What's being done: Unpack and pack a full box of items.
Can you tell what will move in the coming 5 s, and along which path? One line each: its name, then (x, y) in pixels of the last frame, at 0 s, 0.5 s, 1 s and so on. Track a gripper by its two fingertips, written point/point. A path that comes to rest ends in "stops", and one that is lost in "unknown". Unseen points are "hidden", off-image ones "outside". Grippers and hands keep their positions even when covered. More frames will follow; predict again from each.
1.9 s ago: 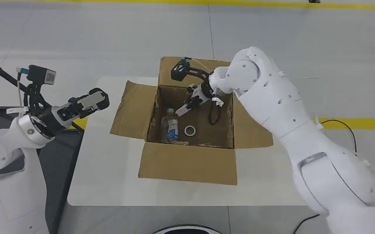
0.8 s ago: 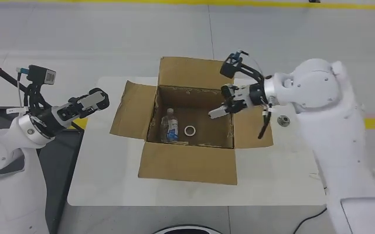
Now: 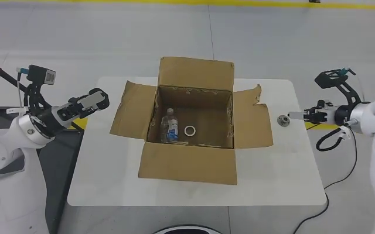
robot's right gripper: (287, 115)/(321, 107) (286, 114)/(321, 108) (281, 103)/(320, 103) (276, 110)/(312, 109) (273, 114)/(307, 116) (274, 112)/(309, 114) (271, 116)/(306, 118) (270, 117)/(304, 121) (275, 116)/(302, 121) (278, 117)/(296, 120) (278, 119)/(294, 122)

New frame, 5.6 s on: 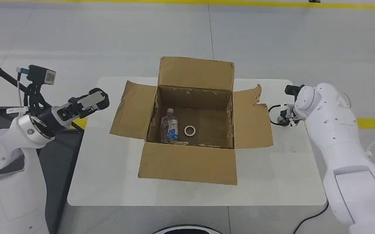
round metal flange: (284, 121) (284, 121) (284, 121) (284, 120) (285, 117) (284, 116) (290, 111) (294, 107) (295, 100) (288, 86) (277, 82)
robot's right gripper: (277, 118)/(293, 121) (278, 119)/(292, 122) (277, 118)/(293, 121) (282, 119)/(286, 120) (283, 116)/(288, 117) (284, 115)/(288, 116) (289, 108)/(293, 109) (294, 106)/(299, 106) (294, 99)/(299, 98) (291, 82)/(297, 81) (272, 82)/(277, 80)

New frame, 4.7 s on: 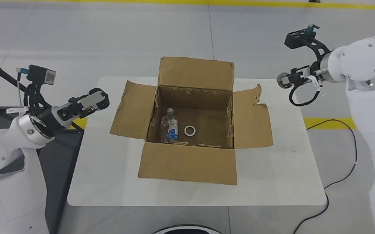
round metal flange: (285, 81) (272, 82) (263, 84) (222, 95) (209, 110) (206, 114) (202, 119) (200, 122) (201, 125) (203, 127) (204, 127)
robot's right gripper: (283, 80)/(288, 79) (271, 83)/(276, 81) (262, 85)/(266, 82) (221, 96)/(224, 92) (208, 111)/(211, 107) (206, 115)/(208, 111) (200, 120)/(202, 117) (198, 123)/(200, 120) (200, 126)/(203, 123) (202, 127)/(205, 124) (203, 128)/(205, 125)

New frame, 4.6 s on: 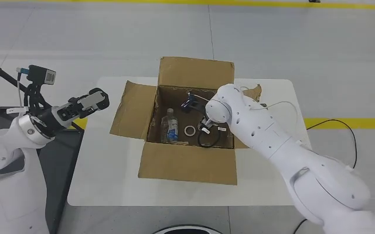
robot's left gripper: (105, 95)/(101, 95) (105, 95)/(101, 95) (105, 95)/(101, 95) (105, 95)/(101, 95) (105, 95)/(101, 95) (105, 95)/(101, 95) (105, 95)/(101, 95) (105, 95)/(101, 95) (105, 95)/(101, 95) (105, 95)/(101, 95) (103, 108)/(105, 99)
robot's right gripper: (202, 127)/(205, 124) (203, 128)/(205, 125) (201, 131)/(207, 124) (193, 131)/(210, 112) (192, 129)/(211, 105) (187, 128)/(204, 104) (214, 120)/(208, 106) (219, 117)/(209, 106) (279, 106)/(249, 104) (303, 106)/(265, 104) (303, 106)/(265, 104)

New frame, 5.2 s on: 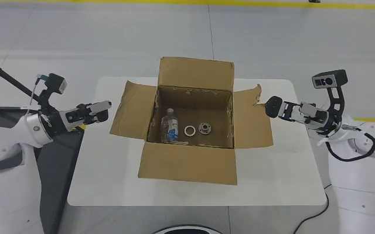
brown cardboard box: (192, 120) (192, 120) (192, 120) (192, 120) (192, 120) (194, 120) (197, 120) stops
robot's left gripper: (105, 110)/(109, 103) (102, 110)/(108, 101) (107, 114)/(114, 105) (113, 118)/(118, 108) (116, 122)/(121, 111) (116, 118)/(115, 106) (127, 119)/(123, 108) (146, 124)/(147, 118) (156, 124)/(163, 120) (159, 125)/(171, 123) (139, 106)/(147, 103)
robot's right gripper: (303, 106)/(265, 104) (303, 106)/(265, 104) (319, 103)/(278, 102) (323, 102)/(284, 103) (324, 101)/(286, 103) (322, 101)/(286, 103) (334, 98)/(305, 105) (322, 104)/(297, 111) (315, 106)/(292, 114) (313, 107)/(291, 116) (312, 110)/(285, 121)

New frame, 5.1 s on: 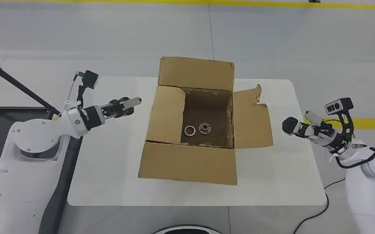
brown cardboard box: (199, 121) (199, 121) (197, 121) (193, 121) stops
robot's left gripper: (130, 104)/(139, 100) (113, 110)/(125, 101) (112, 111)/(124, 101) (106, 110)/(118, 100) (101, 111)/(111, 99) stops
robot's right gripper: (308, 112)/(282, 123) (284, 112)/(263, 123) (278, 105)/(254, 113) (254, 100)/(237, 107) (235, 107)/(228, 112) (226, 113)/(224, 117) (245, 94)/(236, 98) (259, 79)/(245, 84) (257, 78)/(247, 81) (247, 69)/(246, 71) (232, 71)/(237, 76)

